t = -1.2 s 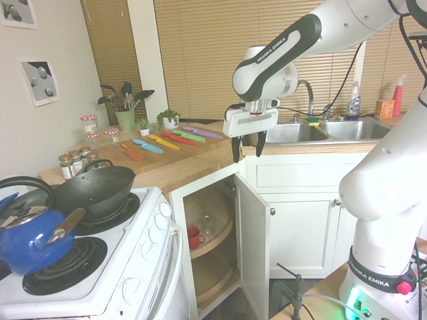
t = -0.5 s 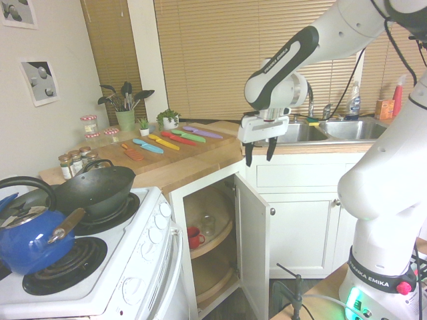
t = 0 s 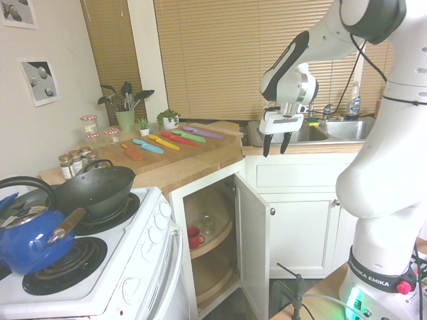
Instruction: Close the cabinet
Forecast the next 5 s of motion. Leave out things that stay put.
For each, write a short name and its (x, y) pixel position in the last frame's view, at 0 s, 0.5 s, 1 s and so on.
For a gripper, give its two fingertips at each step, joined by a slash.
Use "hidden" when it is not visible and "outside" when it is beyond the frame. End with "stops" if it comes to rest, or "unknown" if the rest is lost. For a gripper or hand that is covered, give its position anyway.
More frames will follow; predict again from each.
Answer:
white cabinet door: (254, 245) (254, 245) (254, 245) (254, 245) (254, 245) (254, 245) (254, 245) (253, 246) (252, 247) (239, 252) (227, 248)
robot gripper: (265, 157)/(282, 153) (268, 175)/(284, 172) (264, 192)/(278, 189) (261, 198)/(275, 195) (261, 199)/(274, 196) (263, 198)/(272, 196) (264, 198)/(270, 197) (263, 199)/(266, 198) (257, 201)/(259, 200) (240, 207)/(243, 206) (220, 210)/(222, 209)

